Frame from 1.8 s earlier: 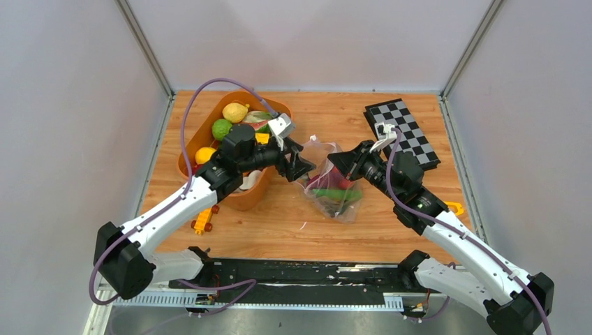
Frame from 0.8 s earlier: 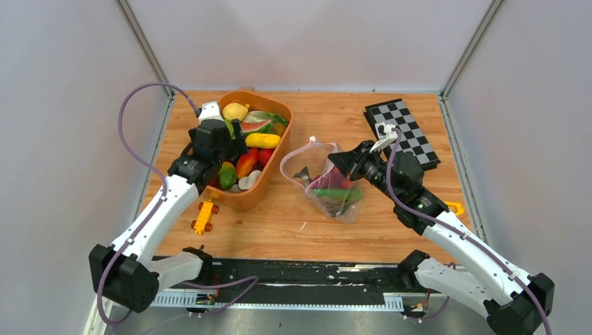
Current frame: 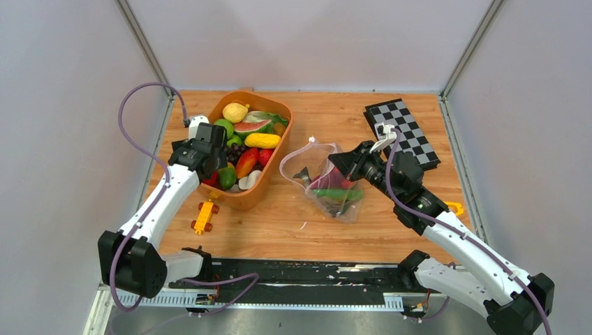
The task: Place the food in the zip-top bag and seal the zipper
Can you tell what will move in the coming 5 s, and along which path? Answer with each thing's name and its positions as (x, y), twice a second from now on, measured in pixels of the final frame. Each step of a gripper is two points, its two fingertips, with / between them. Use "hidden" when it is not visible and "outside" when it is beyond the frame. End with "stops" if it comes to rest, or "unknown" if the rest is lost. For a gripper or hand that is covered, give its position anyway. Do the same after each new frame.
round red toy fruit: (212, 176) (212, 176) (212, 173) (234, 152) (264, 154) (293, 157) (308, 160) (310, 168) (308, 177) stops
robot's left gripper: (186, 167)/(213, 161) (189, 170)/(216, 169) (196, 165)/(216, 164) (217, 144)/(236, 141) (254, 134)/(266, 137) (286, 146)/(298, 157) (303, 152)/(316, 166) (303, 153)/(322, 172) (274, 149)/(298, 162) (294, 179)/(312, 189) (305, 182)/(317, 187)

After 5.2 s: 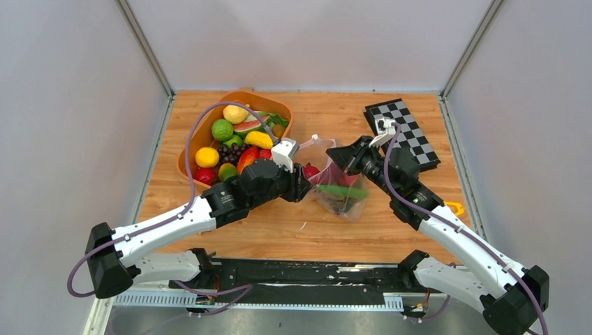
clear zip-top bag with toy food: (333, 177) (334, 177) (313, 177) (302, 186) (303, 217) (293, 225) (296, 203) (299, 192) (299, 191) (308, 194) (306, 195)
round red toy fruit: (310, 175) (314, 175) (312, 179) (297, 191) (291, 218) (286, 218) (288, 199) (289, 190) stops
robot's left gripper: (306, 181)/(314, 185) (312, 180)/(312, 180) (308, 162)/(308, 162) (292, 176)/(292, 176) (277, 194)/(277, 194) (277, 193)/(277, 193) (273, 169)/(273, 169) (275, 168)/(275, 168) (273, 168)/(273, 168) (261, 168)/(261, 168) (268, 170)/(268, 170)
robot's right gripper: (328, 150)/(329, 150) (329, 150)/(329, 150) (341, 131)/(355, 125) (361, 141)/(374, 136) (341, 178)/(345, 164) (349, 189)/(354, 172) (335, 214)/(337, 194) (328, 205)/(330, 194) (330, 193)/(330, 192) (344, 182)/(344, 181) (332, 193)/(333, 190)

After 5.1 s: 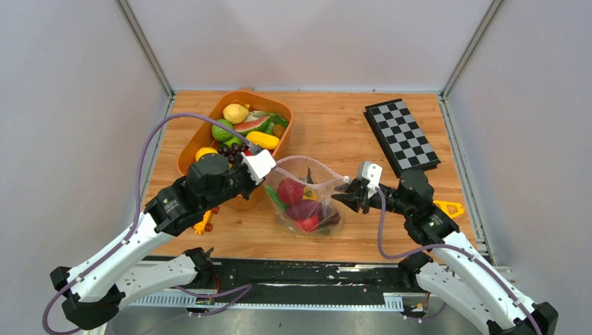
robot's left gripper: (268, 170)/(268, 170) (268, 170)/(268, 170) (268, 170)/(268, 170) (268, 170)/(268, 170) (259, 155)/(276, 177) (296, 136)/(309, 167) (338, 157)/(338, 185) (347, 177)/(345, 196) (347, 182)/(346, 192) (347, 184)/(347, 188) (345, 184)/(345, 185)
robot's right gripper: (331, 195)/(333, 189) (332, 186)/(335, 179) (334, 189)/(337, 181) stops

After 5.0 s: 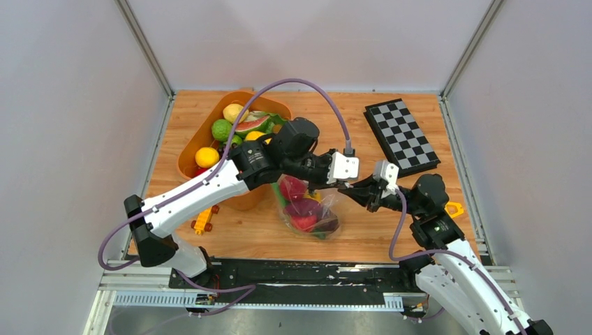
clear zip-top bag with toy food: (308, 203) (310, 206) (309, 204) (310, 203) (311, 203) (314, 203) (319, 203) (320, 204) (321, 204) stops
round red toy fruit: (293, 187) (295, 189) (292, 193) (296, 198) (297, 199) (300, 198) (302, 195) (305, 197) (307, 198) (310, 196) (314, 194)
robot's left gripper: (345, 184)/(345, 185) (334, 180)/(334, 181) (317, 177)/(317, 178) (323, 177)/(323, 178) (323, 178)/(323, 178) (314, 177)/(314, 178) (303, 175)/(303, 176) (306, 179)/(306, 180) (312, 179)/(312, 180) (312, 180)/(312, 181) (304, 177)/(304, 178)
robot's right gripper: (338, 188)/(338, 187) (339, 188)/(339, 187) (339, 188)/(340, 187) (334, 191)/(338, 175) (330, 182)/(331, 179) (336, 179)/(336, 178) (338, 176)/(338, 175) (329, 182)/(333, 163) (314, 191)/(314, 179) (319, 183)/(319, 182) (326, 178)/(326, 177)

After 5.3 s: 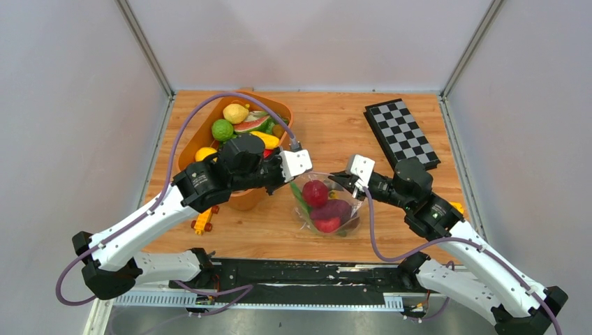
clear zip-top bag with toy food: (327, 204) (327, 203) (327, 203) (325, 196) (328, 165) (331, 152) (326, 165) (321, 207) (320, 213) stops
round red toy fruit: (315, 193) (316, 191) (316, 191) (316, 186) (319, 154) (322, 143) (322, 165) (310, 215) (306, 223) (303, 226) (306, 228)
robot's left gripper: (297, 172)/(297, 172) (292, 167)/(292, 167) (290, 165)/(290, 166) (276, 147)/(290, 171) (264, 135)/(289, 157) (254, 134)/(283, 150) (252, 134)/(281, 149) (274, 140)/(299, 158) (300, 172)/(319, 189) (304, 184)/(322, 200) (304, 189)/(320, 205)
robot's right gripper: (329, 175)/(330, 174) (330, 174)/(330, 173) (330, 174)/(331, 173) (330, 169)/(331, 168) (333, 140)/(333, 139) (333, 115)/(334, 114) (328, 166)/(328, 165) (330, 209)/(331, 192) (335, 184)/(349, 175) (341, 194)/(357, 192) (357, 193)/(373, 194)

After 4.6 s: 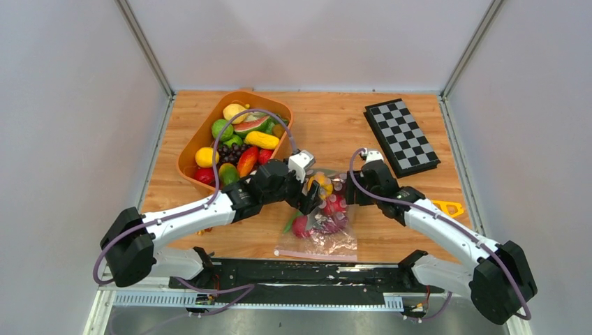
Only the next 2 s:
robot's left gripper: (304, 185)/(322, 201) (305, 192)/(320, 207) (309, 191)/(324, 209) (259, 138)/(285, 148) (212, 141)/(239, 137)
robot's right gripper: (345, 194)/(361, 193) (358, 192)/(374, 193) (361, 179)/(381, 182) (370, 157)/(396, 162) (371, 153)/(398, 157)

